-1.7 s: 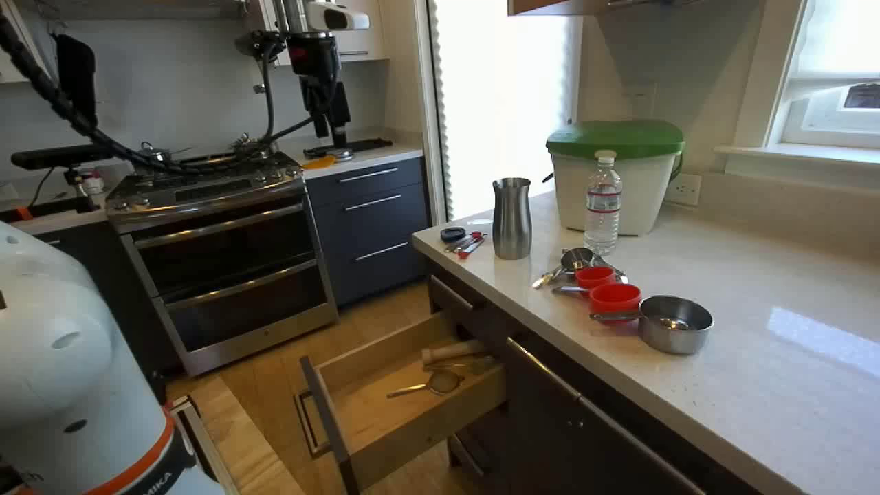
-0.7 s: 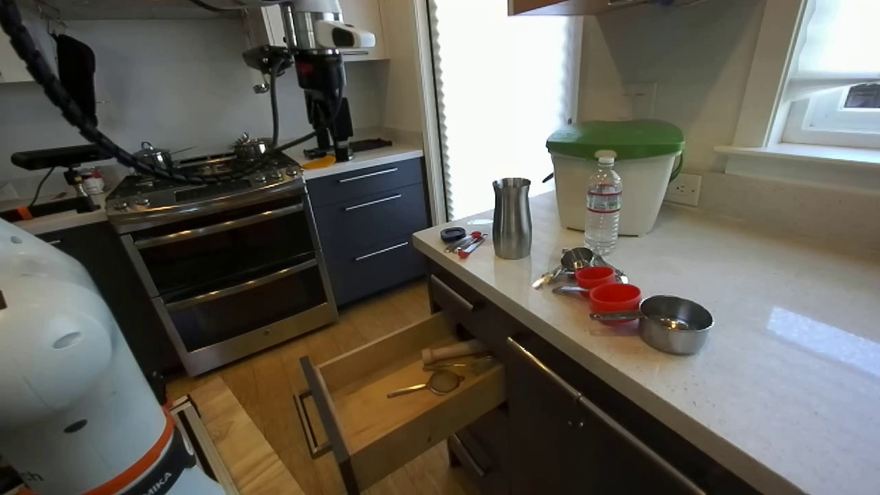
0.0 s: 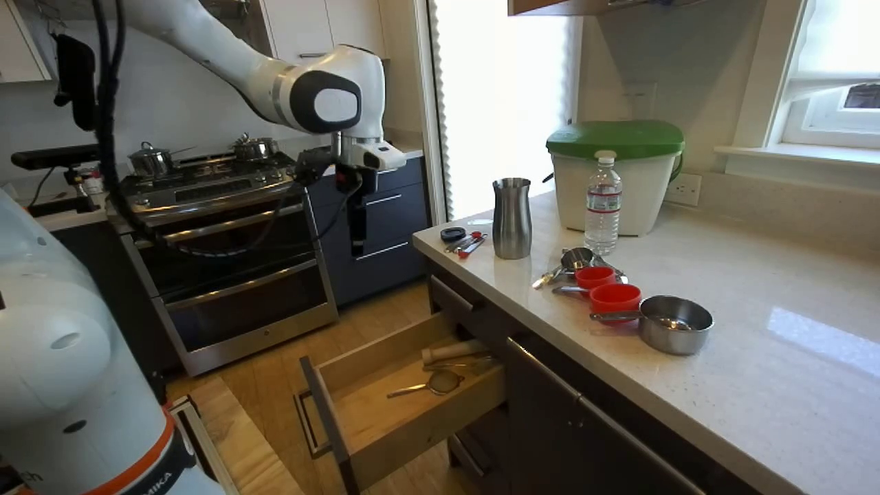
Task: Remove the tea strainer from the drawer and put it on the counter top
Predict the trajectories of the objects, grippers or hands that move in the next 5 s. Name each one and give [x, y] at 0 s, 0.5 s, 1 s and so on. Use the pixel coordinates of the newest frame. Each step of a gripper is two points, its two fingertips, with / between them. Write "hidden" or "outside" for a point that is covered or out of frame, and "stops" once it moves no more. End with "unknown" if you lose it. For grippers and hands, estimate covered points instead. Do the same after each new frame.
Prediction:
gripper: [359, 254]/[355, 235] [359, 293]/[364, 269] [360, 292]/[365, 268] [373, 317]/[378, 293] [379, 352]/[387, 328] [389, 375]/[396, 349] [399, 387]/[404, 360] [411, 394]/[412, 372] [416, 389]/[416, 382] [415, 388]/[415, 384] [415, 391]/[413, 377]

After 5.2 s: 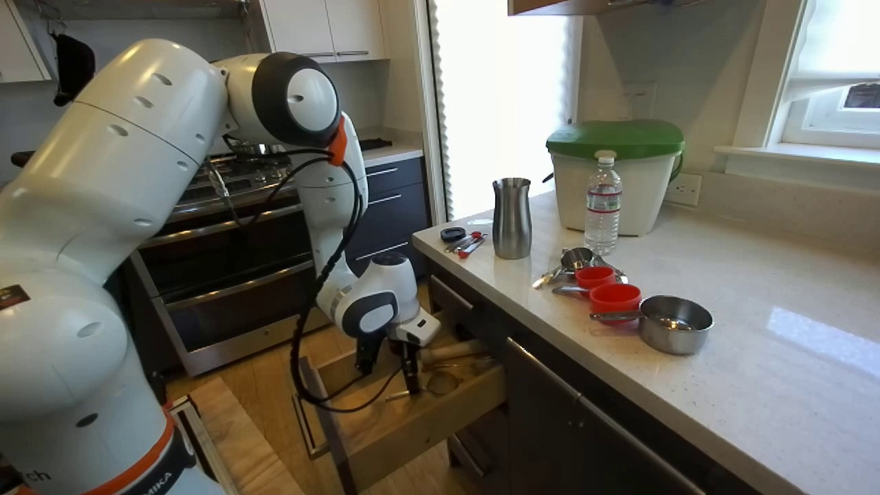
metal tea strainer: [426, 388] [426, 388] [426, 388] [426, 388] [426, 388] [427, 387] [425, 383] [422, 378] [401, 366] [377, 342] [362, 307]
gripper: [414, 390]/[412, 375] [414, 388]/[411, 367] [418, 391]/[415, 371] [418, 394]/[416, 380] [417, 395]/[415, 384] [419, 392]/[419, 389] [419, 392]/[419, 389] [415, 383]/[415, 380] [391, 371]/[391, 368] [364, 348]/[363, 345] [355, 310]/[353, 307]

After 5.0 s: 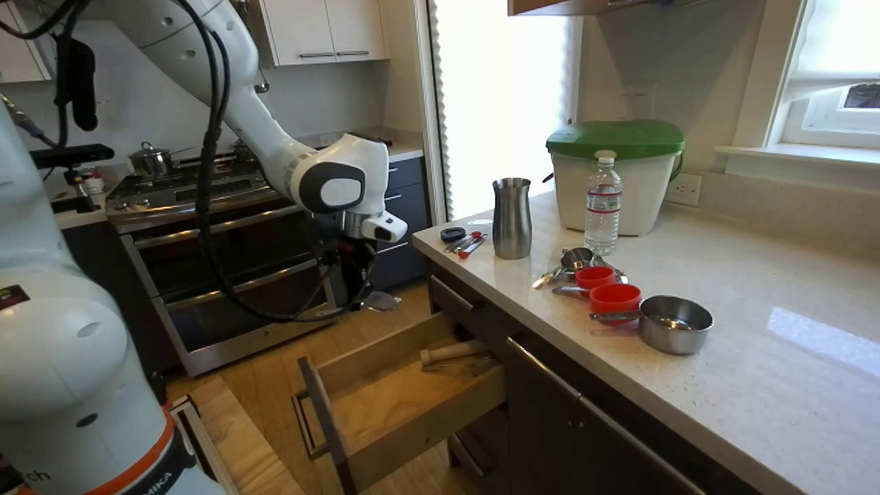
metal tea strainer: [362, 307] [369, 263] [371, 248] [374, 227] [382, 184] [413, 184] [436, 189] [452, 196] [461, 205] [468, 214] [470, 219]
gripper: [355, 310]/[353, 307] [362, 268]/[360, 266] [363, 261]/[361, 259] [368, 236]/[366, 234] [376, 190]/[375, 189] [409, 188]/[408, 186] [434, 193]/[432, 192] [452, 200]/[451, 199] [458, 209]/[457, 208] [466, 219]/[464, 218] [467, 222]/[466, 220]

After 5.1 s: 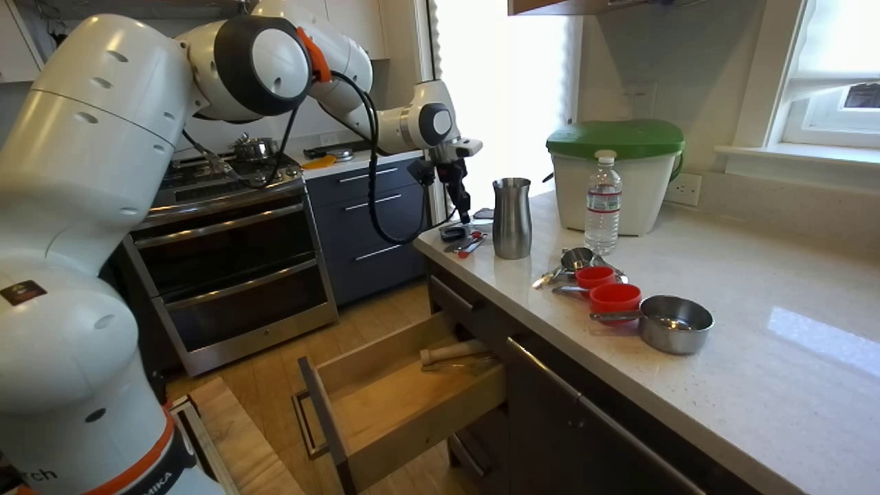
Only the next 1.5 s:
gripper: [468, 223]/[466, 221] [471, 224]/[463, 217] [459, 194]/[446, 185] [442, 175]/[420, 164]

